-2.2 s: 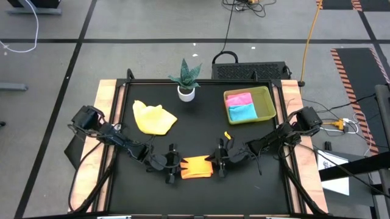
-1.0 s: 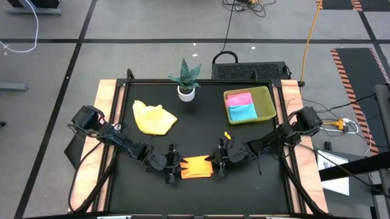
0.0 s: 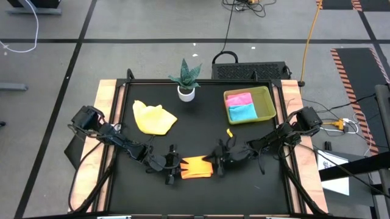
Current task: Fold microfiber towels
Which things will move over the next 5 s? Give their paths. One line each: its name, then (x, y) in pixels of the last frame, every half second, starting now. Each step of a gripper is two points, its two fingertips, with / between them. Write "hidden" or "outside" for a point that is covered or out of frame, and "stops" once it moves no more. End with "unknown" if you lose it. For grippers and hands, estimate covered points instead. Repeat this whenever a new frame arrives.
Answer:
orange microfiber towel: (196, 167) (196, 167) (196, 167) (196, 165) (201, 157) (227, 130) (259, 100) (260, 100) (261, 106) (261, 110) (261, 111)
right gripper: (202, 158)/(202, 160) (194, 165)/(187, 176) (191, 168)/(193, 180) (197, 167)/(199, 176) (205, 160)/(205, 163) (229, 135)/(229, 137) (256, 103)/(255, 105) (255, 97)/(253, 100) (256, 101)/(255, 103) (257, 104)/(255, 107) (257, 104)/(255, 108)

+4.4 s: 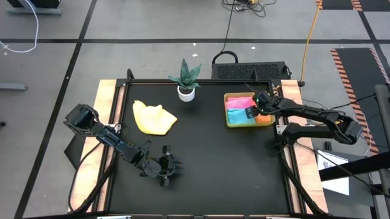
right gripper: (257, 104)/(255, 106) (257, 104)/(255, 108) (257, 104)/(255, 110) (257, 106)/(254, 111) (258, 110)/(255, 114) (257, 107)/(254, 112) (250, 106)/(247, 110) (241, 106)/(239, 109) (227, 125)/(226, 128) (216, 142)/(216, 144) (208, 153)/(208, 155)

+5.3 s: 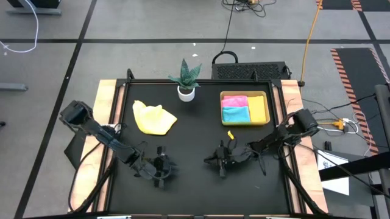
yellow microfiber towel: (153, 119) (153, 119) (159, 127) (166, 138) (173, 152) (176, 163) (177, 163) (177, 164) (177, 164) (179, 157) (191, 159)
left gripper: (177, 165)/(175, 171) (155, 144)/(157, 149) (159, 144)/(161, 147) (169, 149)/(170, 151) (178, 151)/(177, 153) (178, 140)/(179, 144) (174, 149)/(174, 158) (170, 167)/(167, 177) (176, 163)/(173, 171) (193, 148)/(192, 151) (192, 142)/(192, 144)
right gripper: (204, 160)/(204, 162) (200, 157)/(201, 163) (200, 156)/(200, 164) (199, 156)/(199, 164) (200, 157)/(200, 164) (205, 157)/(205, 165) (206, 157)/(206, 165) (205, 158)/(205, 165) (205, 158)/(205, 165) (206, 164)/(206, 172) (210, 167)/(210, 176)

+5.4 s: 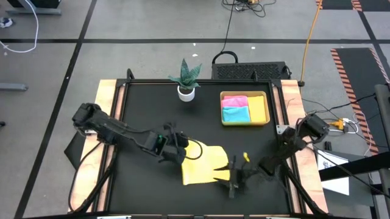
yellow microfiber towel: (203, 163) (197, 163) (194, 162) (193, 161) (193, 161) (193, 161) (191, 166) (193, 179) (196, 173) (196, 145) (196, 149)
left gripper: (188, 140)/(187, 142) (176, 147)/(175, 149) (172, 156)/(172, 160) (173, 166)/(175, 173) (174, 175)/(177, 184) (177, 178)/(179, 183) (174, 181)/(174, 183) (166, 171)/(165, 173) (166, 148)/(166, 149) (171, 127)/(171, 128) (168, 144)/(168, 146)
right gripper: (213, 170)/(213, 178) (201, 175)/(202, 186) (202, 175)/(204, 186) (213, 171)/(215, 181) (221, 168)/(224, 176) (223, 167)/(225, 173) (223, 171)/(224, 174) (226, 170)/(227, 172) (228, 149)/(228, 151) (224, 125)/(224, 127) (222, 147)/(222, 149)

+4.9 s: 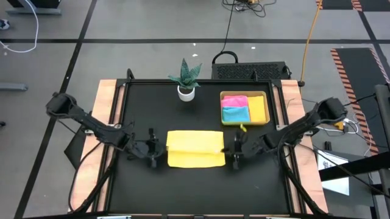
left gripper: (169, 147)/(169, 148) (167, 135)/(167, 137) (168, 143)/(168, 145) (170, 155)/(169, 156) (170, 163)/(169, 165) (168, 167)/(168, 169) (168, 165)/(166, 170) stops
right gripper: (221, 150)/(221, 151) (224, 135)/(224, 137) (223, 141)/(223, 143) (222, 153)/(222, 154) (221, 160)/(221, 162) (220, 163)/(220, 166) (218, 166)/(222, 169) stops

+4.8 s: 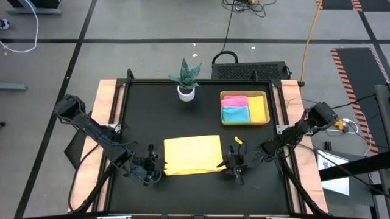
left gripper: (168, 163)/(166, 168) (168, 162)/(167, 167) (168, 161)/(168, 167) (168, 161)/(168, 167) (169, 159)/(169, 165) (172, 158)/(172, 164) (175, 164)/(174, 170) (170, 170)/(171, 174) stops
right gripper: (216, 167)/(223, 171) (216, 167)/(223, 171) (216, 167)/(222, 171) (216, 167)/(222, 171) (216, 167)/(222, 171) (216, 167)/(222, 171) (214, 167)/(221, 171) (213, 164)/(216, 170) (214, 162)/(215, 170) (221, 166)/(221, 170) (222, 169)/(223, 171)

